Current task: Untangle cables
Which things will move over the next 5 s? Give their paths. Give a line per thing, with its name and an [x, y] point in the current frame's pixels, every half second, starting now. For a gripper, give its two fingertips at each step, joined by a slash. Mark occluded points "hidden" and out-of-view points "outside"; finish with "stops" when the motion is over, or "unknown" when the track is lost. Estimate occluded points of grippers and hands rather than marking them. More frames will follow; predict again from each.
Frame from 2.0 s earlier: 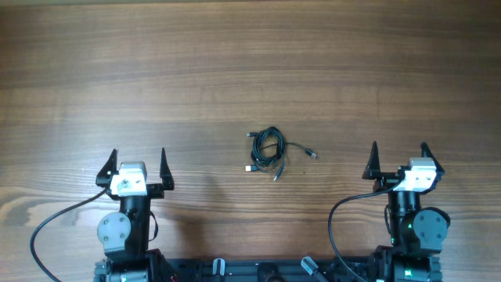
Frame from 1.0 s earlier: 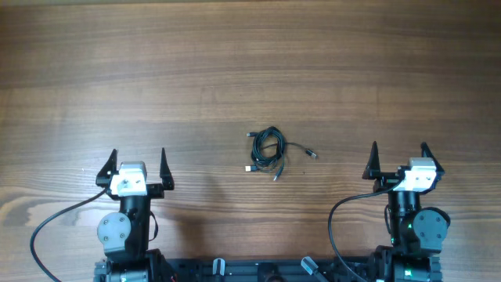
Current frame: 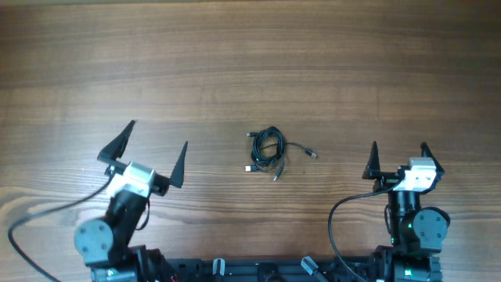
black USB cable bundle: [270, 150] [270, 150] [270, 150] [270, 150] [270, 150] [269, 150] [269, 151] [249, 129] [254, 131] [249, 118] [251, 109]
robot's left gripper: [136, 120]/[184, 141] [196, 66]/[229, 92] [255, 116]/[282, 141] [242, 141]/[259, 142] [248, 144]/[262, 145] [254, 144]/[257, 144] [256, 144]/[256, 144] [224, 100]/[225, 100] [244, 114]/[244, 115] [224, 85]/[225, 85] [239, 95]/[239, 95]
robot's right gripper: [374, 142]/[419, 143] [373, 142]/[419, 143] [373, 142]/[419, 143] [373, 142]/[419, 143] [373, 142]/[419, 143] [373, 142]/[419, 143] [373, 142]/[419, 143] [374, 142]/[419, 142] [361, 143]/[374, 154] [297, 140]/[304, 128] [247, 134]/[268, 118]

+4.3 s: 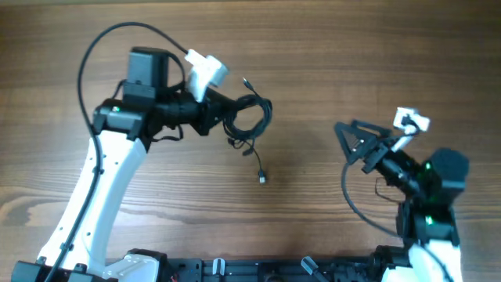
black USB cable bundle: [248, 121] [250, 113] [252, 104] [238, 109] [247, 124] [260, 134] [265, 136] [267, 136] [258, 125] [244, 111] [236, 108]
robot's left gripper: [238, 107]/[238, 107] [228, 90]/[229, 90] [242, 96]/[242, 96] [225, 92]/[225, 92] [249, 103]/[249, 103] [248, 106]/[268, 120] [246, 117]/[266, 122] [248, 115]/[268, 119] [233, 119]/[256, 126] [219, 98]/[219, 98] [230, 111]/[230, 110]
robot's right gripper: [335, 126]/[349, 122] [251, 141]/[274, 124] [254, 130]/[262, 125] [250, 147]/[251, 147] [252, 132]/[278, 124] [268, 126]/[269, 126] [271, 131]/[272, 131] [272, 133]/[273, 135] [265, 128]/[266, 128] [246, 138]/[267, 138] [232, 128]/[233, 127]

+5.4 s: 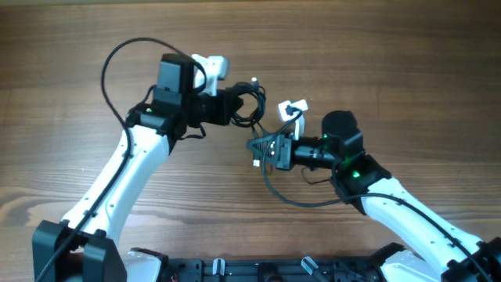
black USB cable bundle: [249, 108] [249, 107] [250, 106] [281, 136] [293, 137] [297, 123] [289, 131] [278, 137] [291, 132] [307, 136] [310, 147]
robot's left gripper: [239, 102]/[239, 102] [266, 126]/[266, 126] [250, 109]/[250, 109] [277, 138]/[277, 138] [295, 151]/[295, 151] [284, 135]/[285, 136] [254, 127]/[255, 127] [270, 136]/[270, 137] [205, 104]/[221, 99] [254, 134]/[281, 133] [283, 141]/[291, 141]
robot's right gripper: [249, 144]/[249, 144] [269, 119]/[270, 119] [276, 117]/[295, 121] [287, 124]/[303, 98] [297, 88]/[320, 82] [354, 88]/[368, 109] [302, 117]/[308, 147] [281, 114]/[281, 114] [303, 109]/[303, 109] [322, 113]/[322, 113] [324, 111]/[322, 115]

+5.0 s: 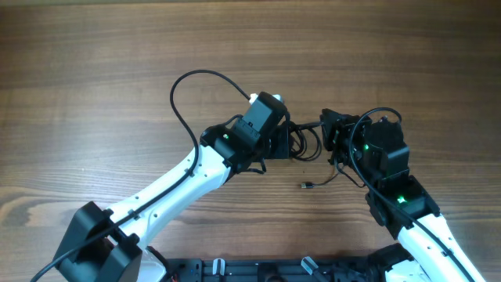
black USB cable bundle: [311, 146] [296, 152] [282, 158] [281, 137] [288, 120] [286, 122] [273, 122] [261, 123] [252, 119] [243, 115] [242, 122]
robot's left gripper: [281, 142]/[293, 142] [249, 112]/[249, 112] [255, 151]/[255, 152] [220, 110]/[252, 140] [261, 139]/[279, 108] [277, 117]/[278, 116] [230, 91]/[230, 91] [244, 103]/[244, 103] [224, 96]/[224, 97] [209, 87]/[210, 87] [233, 103]/[235, 104]
robot's right gripper: [323, 111]/[322, 115] [296, 126]/[325, 125] [261, 153]/[267, 128] [270, 108]/[271, 108] [282, 100]/[282, 100] [283, 102]/[284, 103] [334, 83]/[358, 93] [269, 112]/[281, 96] [260, 101]/[261, 100] [265, 92]/[276, 93] [255, 92]/[255, 92]

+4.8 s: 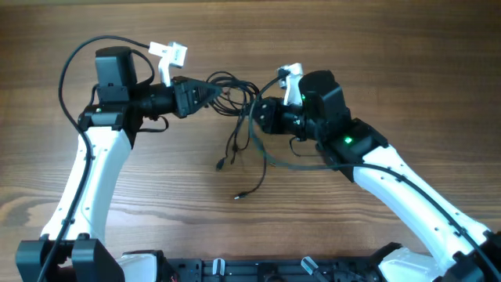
black USB cable bundle: [237, 113] [251, 142] [254, 139] [255, 140] [255, 141] [254, 140] [241, 128] [237, 127] [233, 119] [245, 123] [258, 128]
robot's left gripper: [220, 89]/[220, 89] [234, 109]/[247, 112] [228, 126]/[244, 109] [249, 128]/[260, 115] [246, 131]/[259, 109] [239, 127]/[244, 117] [225, 100]/[225, 100] [220, 100]/[220, 100] [196, 89]/[196, 89] [216, 95]/[216, 95] [189, 87]/[189, 87]
robot's right gripper: [247, 108]/[252, 109] [246, 101]/[274, 109] [280, 100]/[310, 115] [281, 105]/[312, 119] [281, 105]/[312, 119] [282, 109]/[314, 123] [279, 114]/[312, 122] [240, 120]/[255, 111] [308, 121]/[309, 121] [256, 109]/[286, 95] [271, 105]/[271, 104]

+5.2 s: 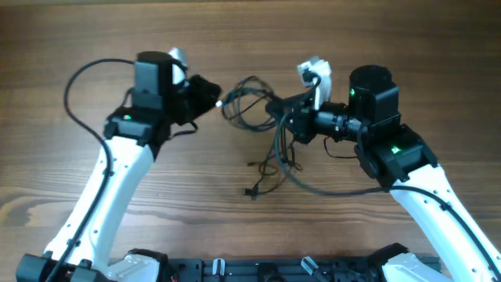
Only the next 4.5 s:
black USB cable bundle: [260, 127] [265, 121] [252, 122] [249, 128] [246, 130] [241, 129] [237, 128] [244, 135] [251, 139] [246, 134]
robot's left gripper: [213, 92]/[219, 89] [246, 103]/[269, 86] [232, 88]/[233, 88] [229, 89]/[229, 89] [228, 96]/[228, 96] [226, 91]/[226, 91] [235, 86]/[235, 86] [227, 95]/[227, 95] [239, 107]/[239, 107] [216, 88]/[216, 87]
robot's right gripper: [268, 107]/[269, 106] [277, 100]/[278, 101] [277, 110]/[300, 114] [247, 106]/[270, 91] [262, 108]/[262, 108] [238, 116]/[239, 116] [275, 104]/[294, 106] [239, 107]/[257, 85] [252, 97]/[253, 96] [269, 102]/[291, 102]

